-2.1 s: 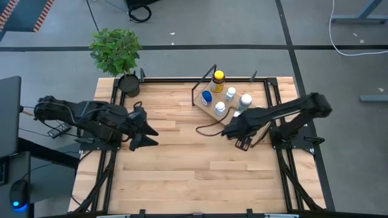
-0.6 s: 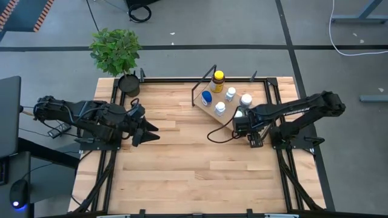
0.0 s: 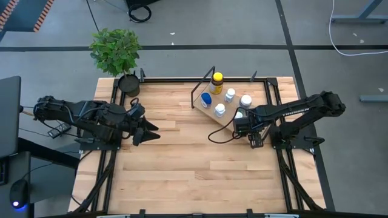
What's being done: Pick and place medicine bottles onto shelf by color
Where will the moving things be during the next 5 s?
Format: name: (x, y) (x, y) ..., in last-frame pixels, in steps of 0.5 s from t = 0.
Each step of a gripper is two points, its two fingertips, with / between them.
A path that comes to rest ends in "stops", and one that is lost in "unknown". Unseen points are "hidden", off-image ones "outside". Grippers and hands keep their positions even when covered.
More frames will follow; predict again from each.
robot's left gripper: (158, 129)/(160, 136) (158, 129)/(160, 136) (158, 129)/(160, 136) (159, 127)/(161, 134) (160, 121)/(163, 128) (163, 119)/(164, 123) (162, 122)/(163, 123) (147, 113)/(147, 113) (131, 111)/(131, 111) (135, 112)/(135, 112) (137, 110)/(137, 110)
robot's right gripper: (251, 136)/(250, 128) (252, 136)/(252, 128) (251, 137)/(251, 125) (248, 131)/(250, 119) (234, 123)/(240, 113) (219, 138)/(223, 128) (211, 150)/(214, 141) (213, 130)/(215, 126) (236, 105)/(236, 105) (248, 95)/(248, 95) (266, 90)/(266, 90)

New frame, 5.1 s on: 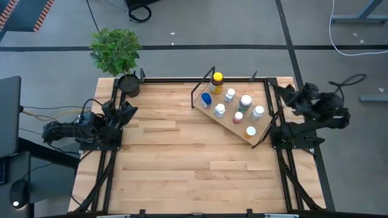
robot's right gripper: (273, 87)/(273, 87) (279, 93)/(279, 93) (290, 99)/(290, 99) (264, 109)/(264, 109) (260, 110)/(260, 110) (267, 106)/(267, 106) stops

